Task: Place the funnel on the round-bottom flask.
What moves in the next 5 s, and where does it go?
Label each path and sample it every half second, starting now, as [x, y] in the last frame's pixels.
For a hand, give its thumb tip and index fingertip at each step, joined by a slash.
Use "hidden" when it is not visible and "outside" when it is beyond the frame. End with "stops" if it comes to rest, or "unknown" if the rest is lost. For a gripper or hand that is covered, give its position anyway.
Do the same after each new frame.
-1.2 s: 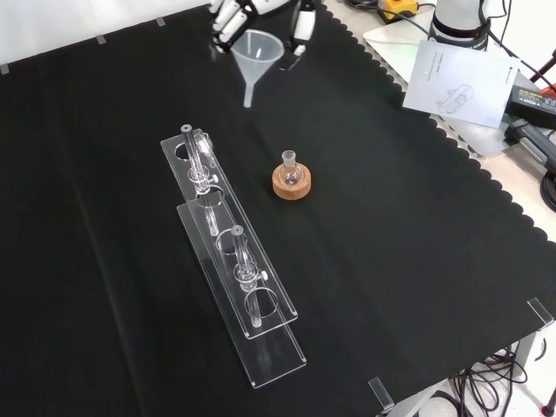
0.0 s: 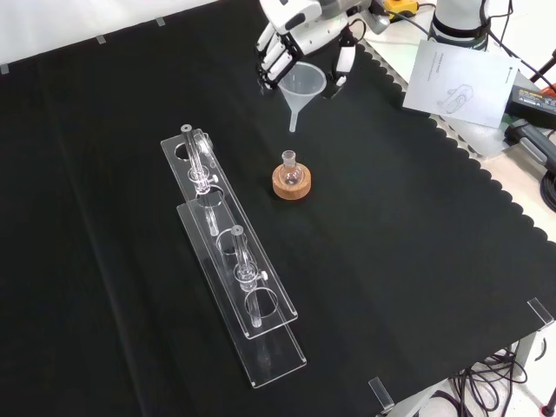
translucent plastic funnel: [301, 90] [300, 99] [297, 107] [292, 112] [290, 115] [289, 120] [289, 126] [289, 132] [289, 136] stops
white five-fingered robot hand: [328, 96]/[275, 88] [327, 104]/[275, 98] [322, 112]/[271, 107] [318, 117]/[267, 112] [315, 120]/[265, 115] [313, 124]/[264, 120] [313, 129]/[264, 126] [313, 135]/[264, 132] [314, 140]/[265, 138] stops

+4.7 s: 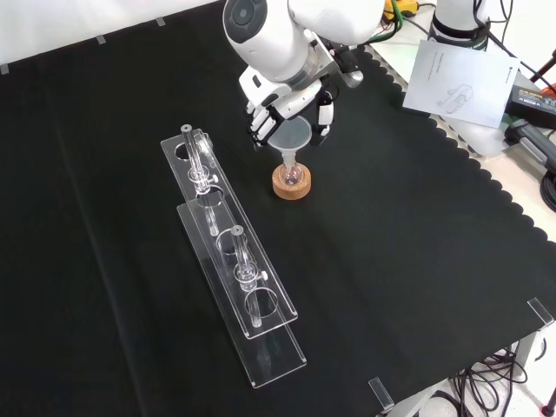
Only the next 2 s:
white five-fingered robot hand: [314, 143]/[266, 142] [313, 143]/[265, 142] [315, 143]/[263, 146] [321, 136]/[258, 142] [326, 129]/[254, 136]

